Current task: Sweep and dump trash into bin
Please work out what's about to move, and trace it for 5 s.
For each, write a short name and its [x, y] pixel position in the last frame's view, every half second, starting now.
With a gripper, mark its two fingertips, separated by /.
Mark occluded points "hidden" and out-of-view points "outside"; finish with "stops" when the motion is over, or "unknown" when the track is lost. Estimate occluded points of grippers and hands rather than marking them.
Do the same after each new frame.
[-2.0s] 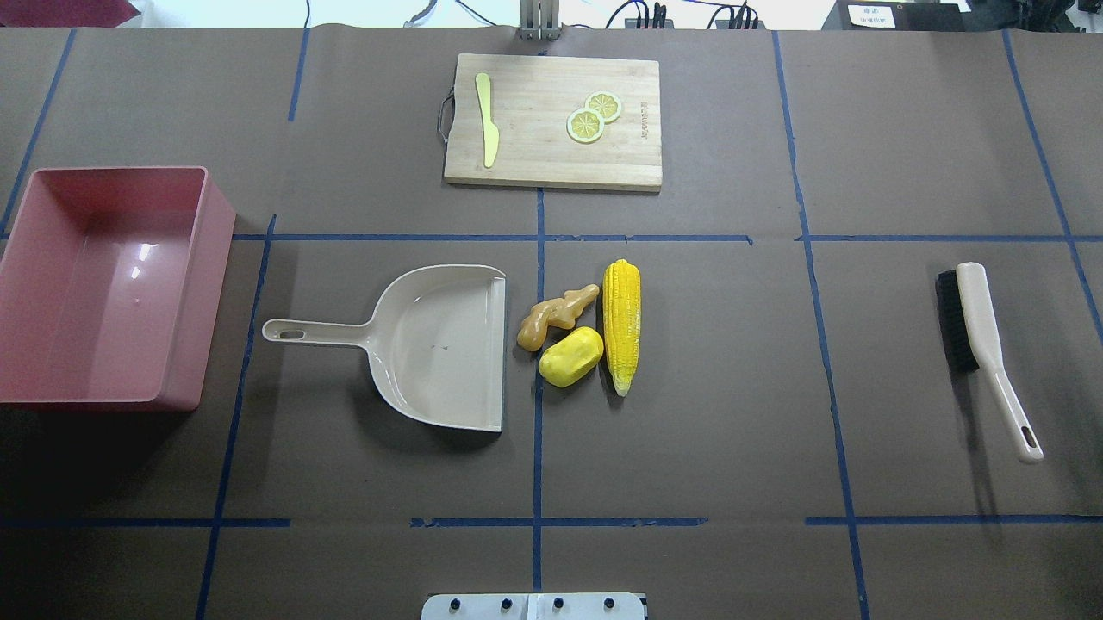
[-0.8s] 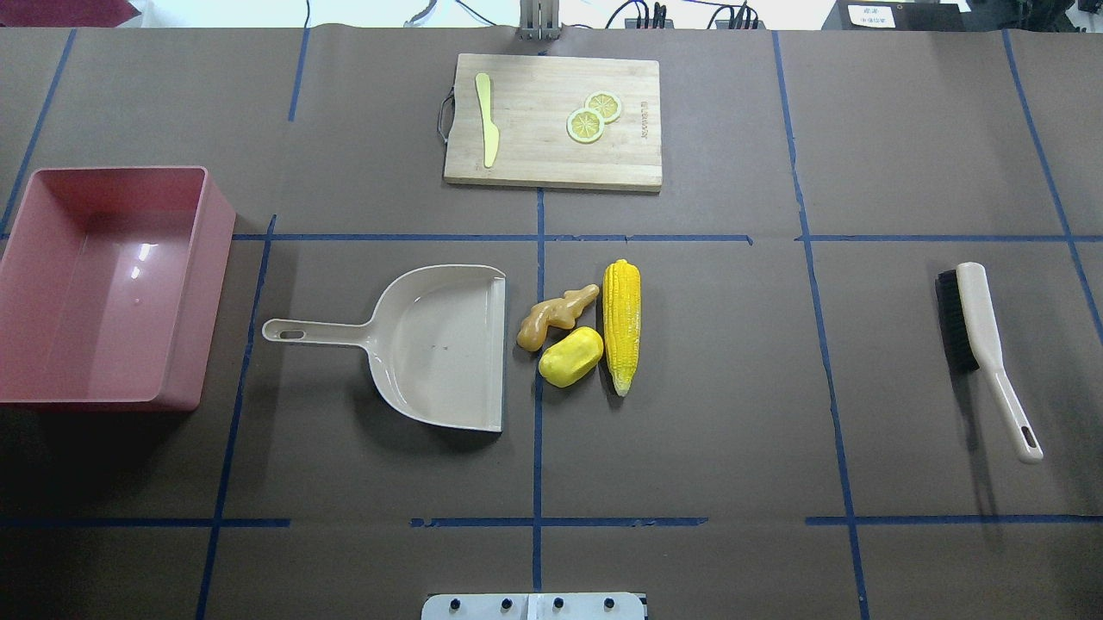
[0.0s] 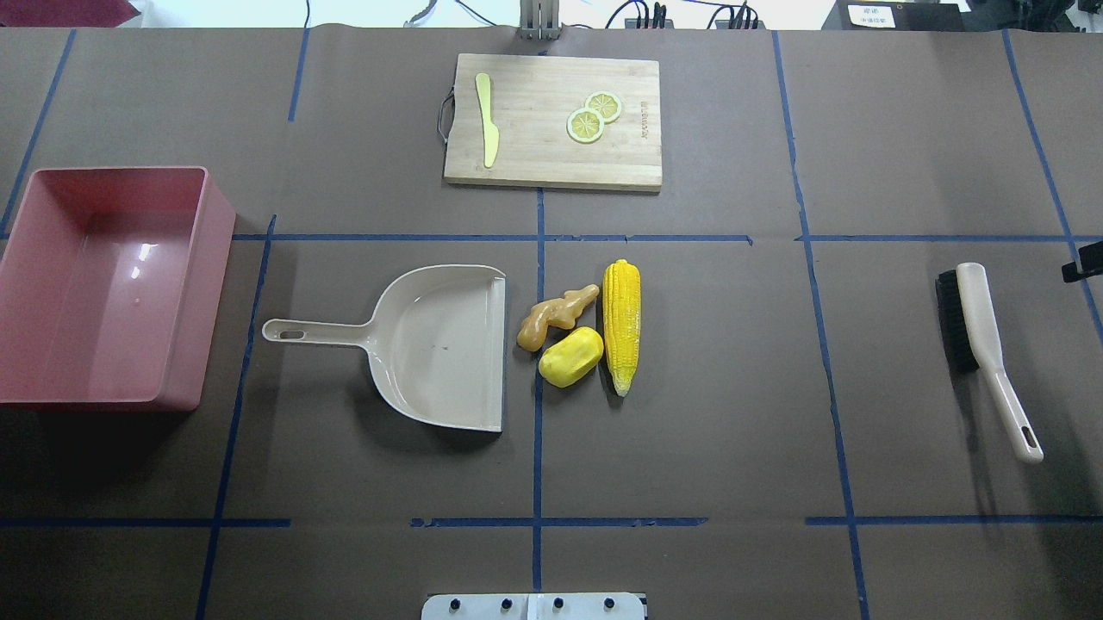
hand brush with black bristles: [981, 343] [981, 343] [981, 343] [981, 343] [973, 341] [954, 337] [883, 322] [816, 310] [781, 307] [757, 313] [735, 322]
robot's left gripper: outside [60, 148]/[98, 190] [181, 161]/[209, 208] [245, 170]/[268, 220] [297, 187]/[319, 241] [348, 251]/[362, 308] [349, 275]/[351, 335] [347, 294]/[345, 354] [342, 296]/[337, 357] [351, 324]/[345, 378] [354, 342]/[351, 373]
robot's right gripper: [1061, 277]/outside [1017, 321]/[1084, 329] [988, 357]/[1056, 364] [966, 392]/[1034, 396] [974, 412]/[1033, 414] [974, 418]/[993, 418] [898, 401]/[917, 399] [827, 387]/[846, 385] [796, 387]/[814, 385] [766, 399]/[785, 396] [743, 406]/[762, 402]

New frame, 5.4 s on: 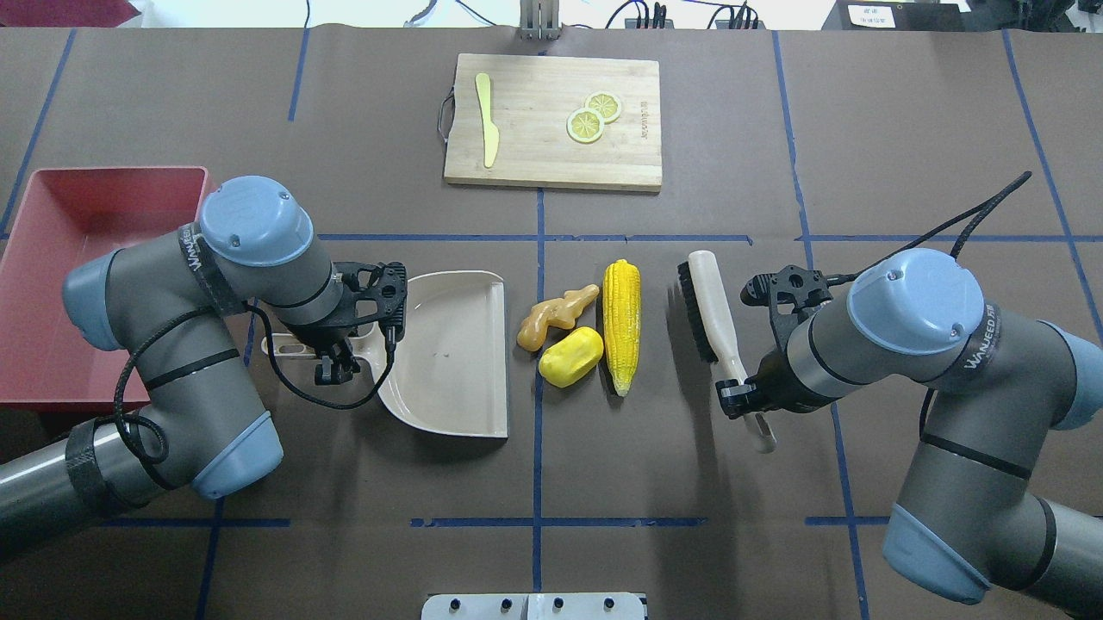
beige dustpan: [427, 351] [443, 344] [455, 339] [461, 337] [473, 334] [484, 332] [489, 331] [493, 329] [500, 328] [506, 326] [490, 304]
hand brush with black bristles: [715, 331] [707, 335] [696, 339] [677, 341] [644, 342] [613, 342] [592, 340] [571, 338] [568, 333] [582, 325] [672, 308]
yellow corn cob: [622, 324] [623, 324] [625, 324] [623, 324] [602, 323] [580, 322] [556, 321] [532, 321] [527, 320] [532, 319] [516, 297]
lumpy yellow toy potato: [570, 356] [570, 356] [570, 356] [569, 358] [561, 363] [549, 367] [527, 365] [504, 364] [500, 363] [503, 362] [487, 342]
tan ginger root: [555, 315] [560, 311] [565, 308] [567, 303] [561, 284] [549, 272] [521, 279] [493, 286] [487, 287] [490, 285] [471, 264]
robot's left gripper: [356, 349]/[354, 370] [374, 342]/[372, 363] [384, 338]/[383, 359] [391, 336]/[391, 357] [399, 334]/[399, 356] [412, 334]/[413, 355] [420, 334]/[422, 355] [428, 336]/[430, 356] [431, 337]/[433, 358] [437, 334]/[439, 355] [443, 329]/[445, 350]
robot's right gripper: [728, 410]/[747, 408] [718, 415]/[737, 413] [706, 416]/[725, 415] [685, 419]/[704, 418] [643, 415]/[662, 414] [608, 418]/[627, 419] [580, 418]/[599, 418] [559, 415]/[579, 417] [557, 415]/[577, 416] [571, 406]/[591, 408] [633, 391]/[654, 394]

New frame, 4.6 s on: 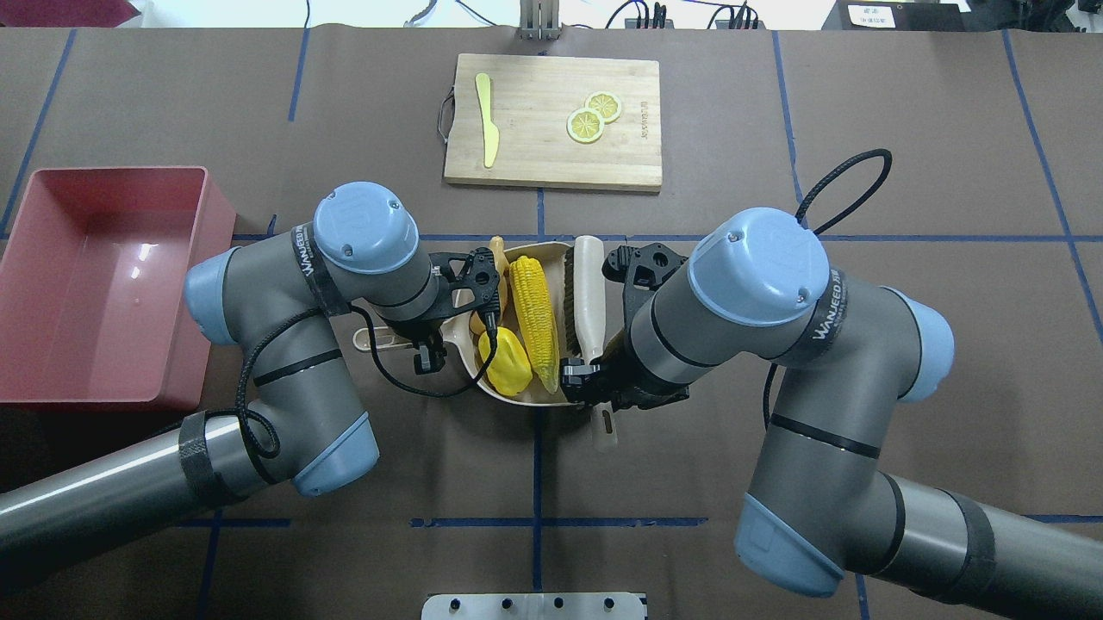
beige dustpan: [507, 325] [486, 298] [431, 248] [285, 167] [129, 118] [16, 109] [7, 128] [12, 141] [18, 139] [111, 150] [255, 170]
hand brush with black bristles: [589, 322] [693, 305] [799, 292] [895, 295] [956, 301] [979, 305] stops
yellow corn cob: [534, 319] [512, 291] [452, 243] [306, 163] [145, 118] [21, 112] hidden [63, 182] [148, 259] [179, 288] [179, 288]
lumpy yellow toy potato: [503, 362] [483, 337] [428, 292] [289, 216] [130, 175] [3, 171] hidden hidden [129, 231] [134, 234] [141, 239]
tan ginger root: [491, 284] [465, 258] [399, 215] [242, 145] [140, 107] hidden hidden [35, 139] [139, 200] [175, 222] [171, 221]
robot's left gripper: [438, 333]/[440, 355] [439, 326]/[442, 347] [365, 277]/[369, 299] [214, 205]/[222, 225] [43, 173]/[49, 195] outside outside outside outside outside [166, 164]/[164, 189]
robot's right gripper: [579, 405]/[600, 407] [657, 386]/[678, 389] [790, 373]/[811, 378] [894, 376]/[916, 378] [971, 386]/[993, 386] [994, 387]/[1016, 386] stops

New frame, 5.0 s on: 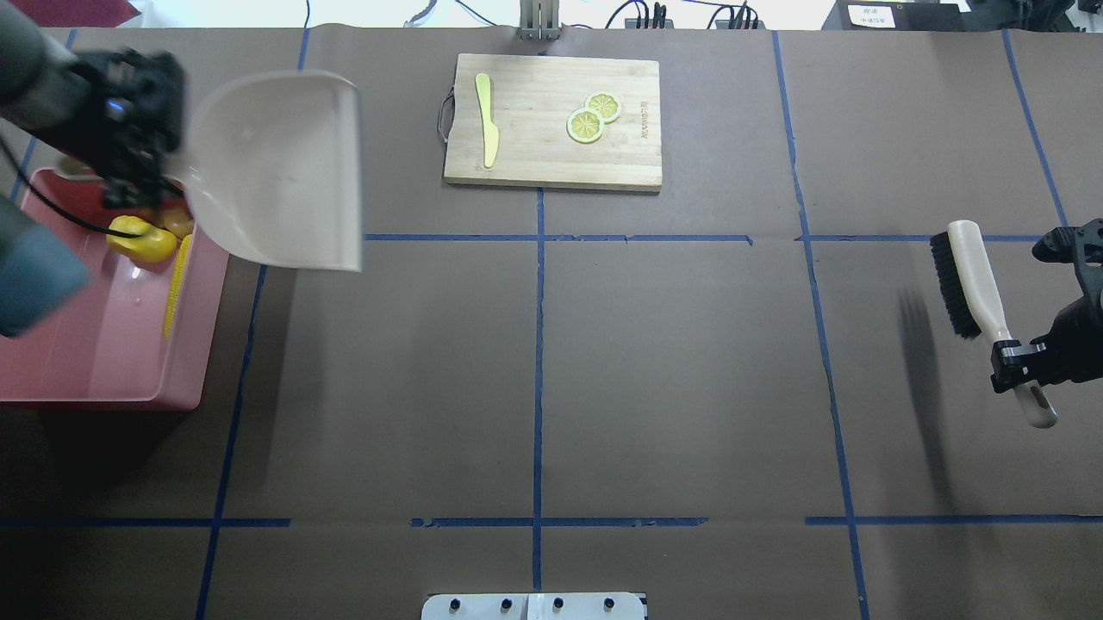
beige dustpan: [262, 171] [385, 254] [428, 284] [439, 315] [445, 323] stops
hand brush with black bristles: [981, 305] [981, 305] [982, 305] [982, 303] [982, 301] [982, 301] [987, 308] [993, 316] [996, 324] [1002, 336] [991, 342]
robot's left gripper: [176, 170]/[174, 194] [320, 244]/[316, 266] [359, 275]/[356, 296] [370, 307]/[368, 328] [377, 313]/[374, 335] [380, 316]/[377, 342] [343, 264]/[335, 329] [198, 167]/[205, 235] [46, 127]/[69, 193] outside outside
robot's right gripper: [993, 385]/[1015, 385] [994, 386]/[1016, 386] [994, 385]/[1016, 386] [993, 384]/[1015, 385] [992, 383]/[1014, 383] [992, 383]/[1014, 384] [997, 388]/[1019, 389] [1002, 394]/[1024, 394] [1006, 401]/[1026, 402] [1015, 412]/[1035, 413] [1013, 419]/[1041, 419]

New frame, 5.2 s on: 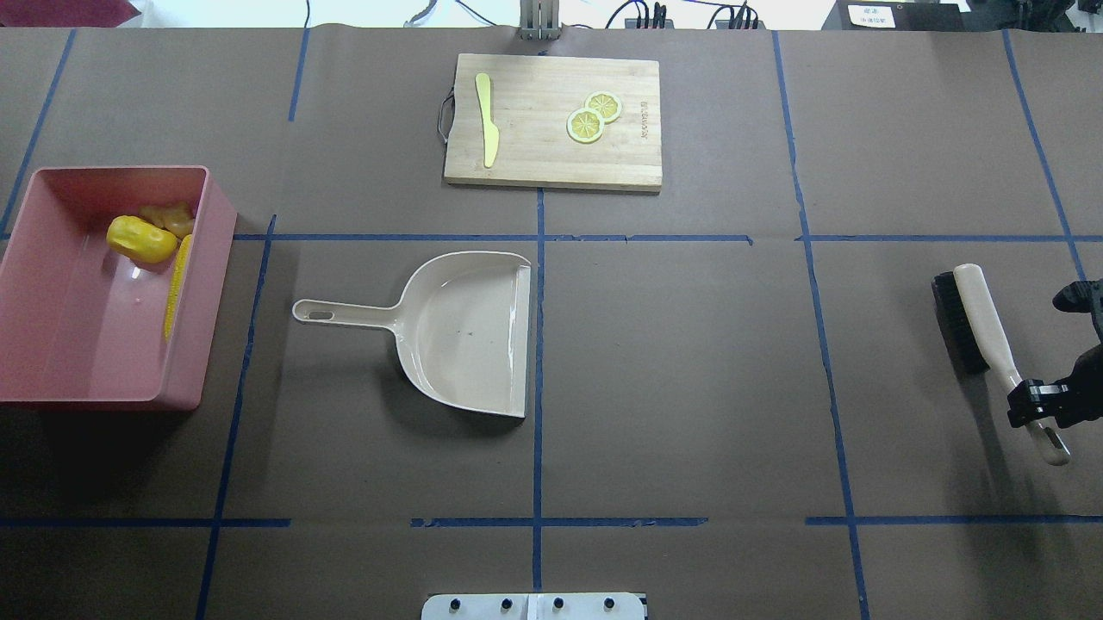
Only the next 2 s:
robot's right gripper: [1012, 420]/[1044, 421] [1047, 391]/outside outside outside outside

